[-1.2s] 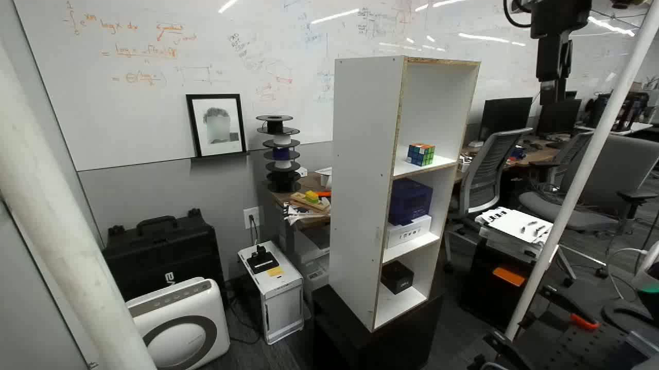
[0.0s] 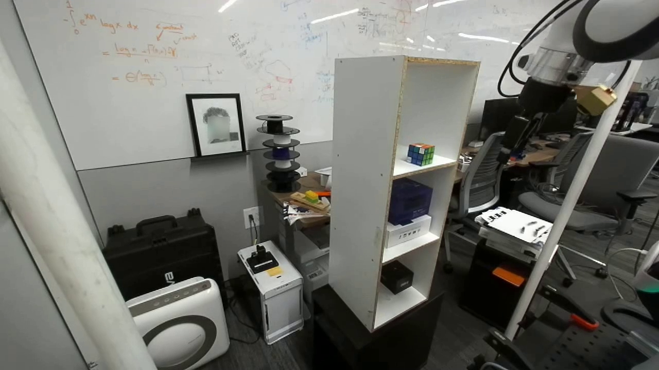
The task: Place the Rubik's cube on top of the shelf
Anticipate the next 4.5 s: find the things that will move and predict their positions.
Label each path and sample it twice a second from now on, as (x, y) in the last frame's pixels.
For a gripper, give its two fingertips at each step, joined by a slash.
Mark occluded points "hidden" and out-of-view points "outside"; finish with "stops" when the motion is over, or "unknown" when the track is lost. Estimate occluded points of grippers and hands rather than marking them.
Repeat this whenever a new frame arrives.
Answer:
Rubik's cube: (421, 154) (421, 154) (421, 154) (423, 154) (426, 153) (437, 155) (458, 148) (474, 76) (458, 50) (440, 40)
gripper: (516, 152)/(502, 162) (492, 164)/(479, 173) (450, 153)/(435, 161) (430, 149)/(414, 154) (428, 155)/(418, 158) (438, 157)/(427, 161) (461, 153)/(449, 156) (480, 88)/(464, 87) (469, 21)/(450, 15) (443, 53)/(424, 49)

